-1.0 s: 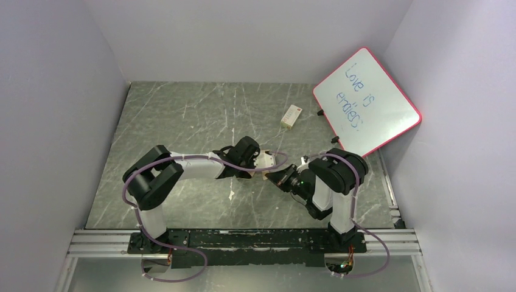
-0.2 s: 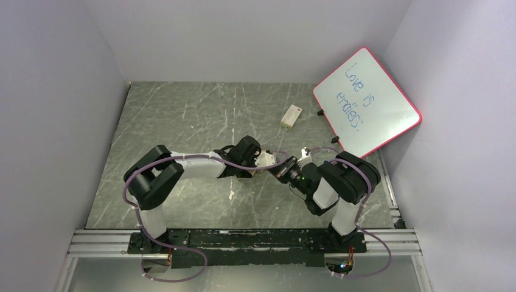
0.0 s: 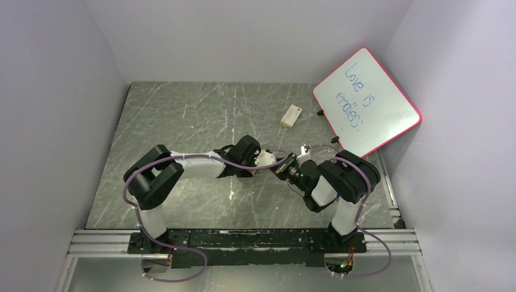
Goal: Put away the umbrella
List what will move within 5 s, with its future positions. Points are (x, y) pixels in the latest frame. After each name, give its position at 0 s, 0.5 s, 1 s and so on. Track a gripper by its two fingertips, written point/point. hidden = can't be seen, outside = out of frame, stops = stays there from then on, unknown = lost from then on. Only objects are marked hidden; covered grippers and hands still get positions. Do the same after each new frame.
robot's left gripper: (244, 155)/(245, 162) (244, 155)/(246, 162) (244, 155)/(246, 161) (244, 155)/(246, 162) (244, 155)/(246, 162) (244, 155)/(246, 162) (245, 155)/(246, 162) (245, 156)/(246, 162) (247, 163)/(249, 175) (241, 140)/(250, 160) (210, 131)/(231, 140)
robot's right gripper: (263, 160)/(263, 160) (264, 155)/(264, 155) (263, 152)/(264, 152) (261, 149)/(263, 151) (260, 148)/(260, 149) (260, 145)/(261, 148) (260, 140)/(261, 143) (275, 136)/(277, 139) (286, 135)/(291, 137) (290, 145)/(298, 147) (292, 138)/(315, 143)

